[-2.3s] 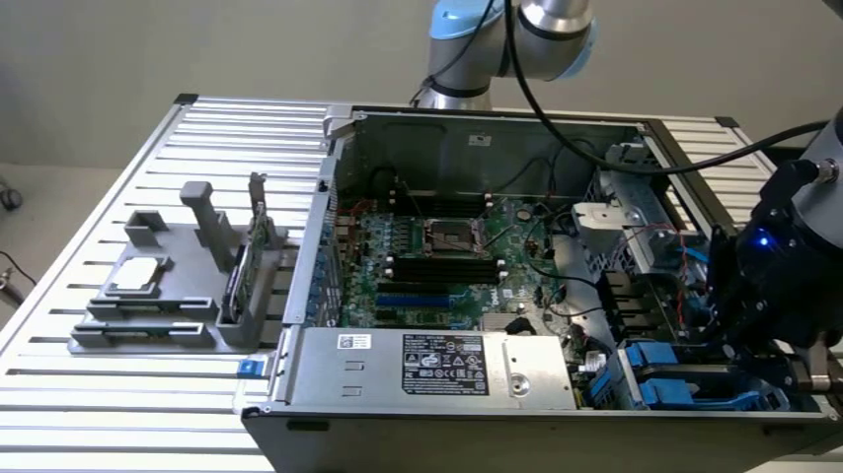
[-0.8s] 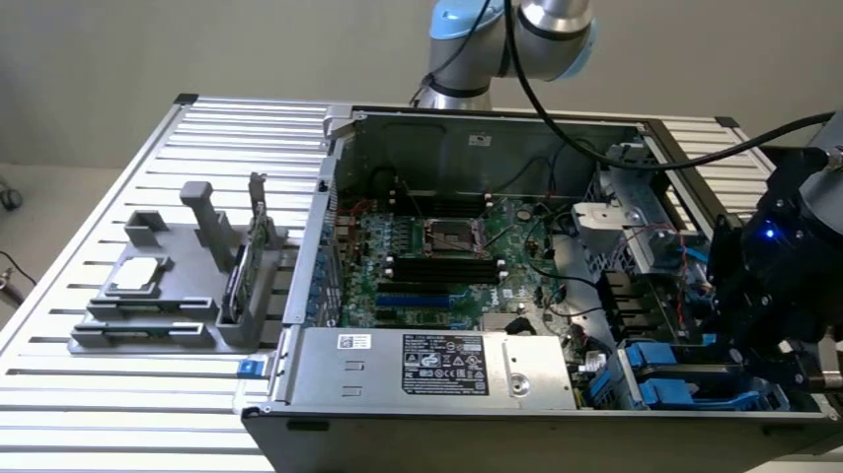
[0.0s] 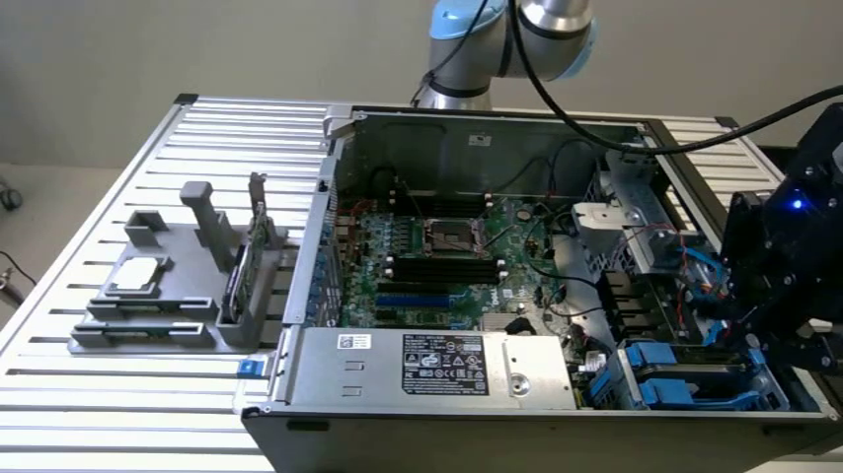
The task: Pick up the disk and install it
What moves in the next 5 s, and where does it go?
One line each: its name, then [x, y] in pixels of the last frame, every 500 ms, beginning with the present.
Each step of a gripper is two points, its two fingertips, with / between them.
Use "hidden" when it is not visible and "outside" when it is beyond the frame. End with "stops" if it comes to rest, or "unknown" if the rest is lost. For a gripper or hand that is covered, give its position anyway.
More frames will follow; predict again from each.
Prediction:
gripper: [747, 341]/[735, 316] [745, 339]/[732, 314] [724, 339]/[713, 314] [700, 339]/[690, 314] [696, 339]/[686, 313] [696, 339]/[686, 313] [696, 339]/[686, 313] [694, 334]/[683, 309] [693, 323]/[683, 298] [704, 321]/[694, 297] [710, 319]/[699, 295]

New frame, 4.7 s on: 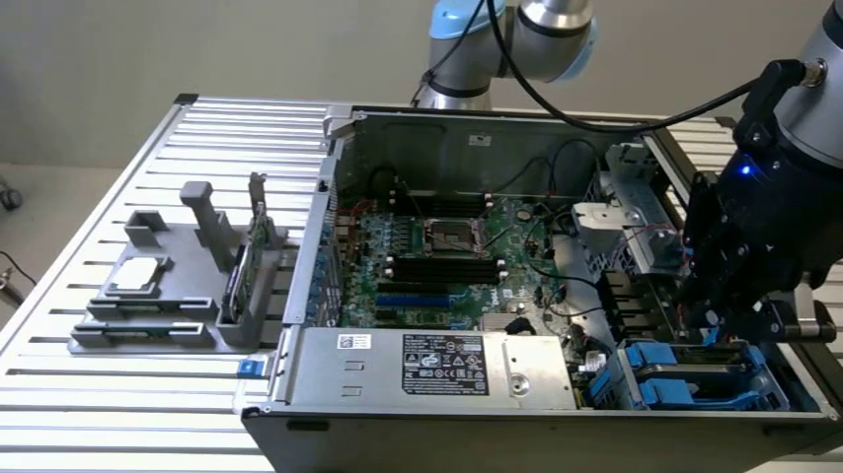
gripper: [707, 320]/[696, 296] [712, 318]/[700, 295] [716, 318]/[704, 294] [719, 318]/[708, 294] [722, 318]/[710, 295] [723, 319]/[711, 296] [723, 321]/[711, 298] [723, 323]/[711, 299] [720, 318]/[713, 306] stops

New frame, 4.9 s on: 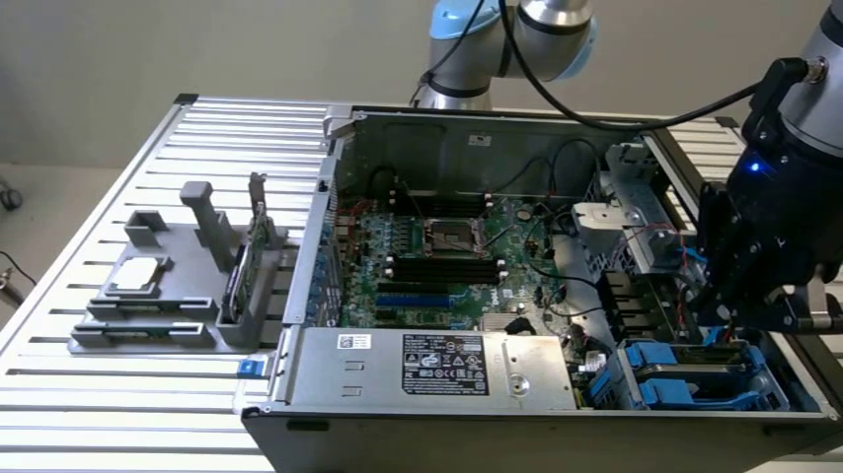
gripper: [718, 317]/[714, 310] [717, 320]/[712, 313] [713, 325]/[709, 317] [711, 328]/[707, 320] [712, 330]/[708, 323] [714, 334]/[710, 327] [713, 337]/[709, 330] stops

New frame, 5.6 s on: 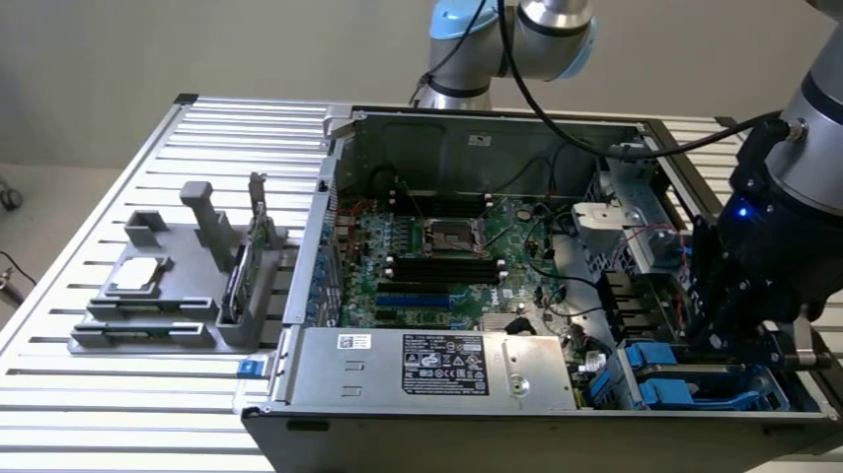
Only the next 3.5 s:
gripper: [712, 345]/[708, 337] [711, 347]/[707, 339] [710, 349]/[706, 341] [713, 354]/[704, 337] [718, 352]/[709, 335] [711, 350]/[702, 333] [701, 348]/[693, 330] [692, 342]/[685, 328]

